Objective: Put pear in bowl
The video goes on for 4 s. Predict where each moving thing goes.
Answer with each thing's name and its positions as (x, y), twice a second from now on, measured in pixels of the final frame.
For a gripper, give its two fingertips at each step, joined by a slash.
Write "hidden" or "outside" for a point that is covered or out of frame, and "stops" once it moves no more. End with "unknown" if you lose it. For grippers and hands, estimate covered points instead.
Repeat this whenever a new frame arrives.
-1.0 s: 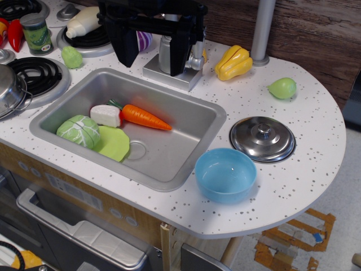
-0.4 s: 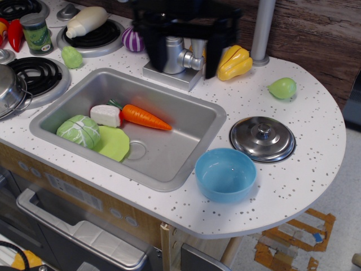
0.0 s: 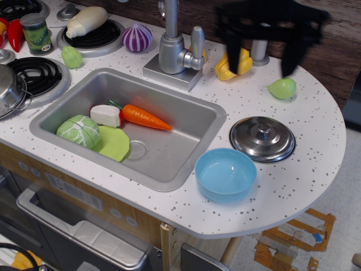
green toy pear: (283, 89) (283, 89) (283, 89) (284, 88) (287, 88) (283, 94) (276, 77) (248, 127) (228, 164)
black robot gripper: (234, 74)/(286, 77) (270, 77)/(315, 78) (287, 83)/(325, 83) (278, 91)/(314, 92) (270, 96)/(303, 97) (267, 101)/(297, 102) (257, 86)/(291, 88) (230, 129)/(269, 131) (214, 157)/(259, 158)

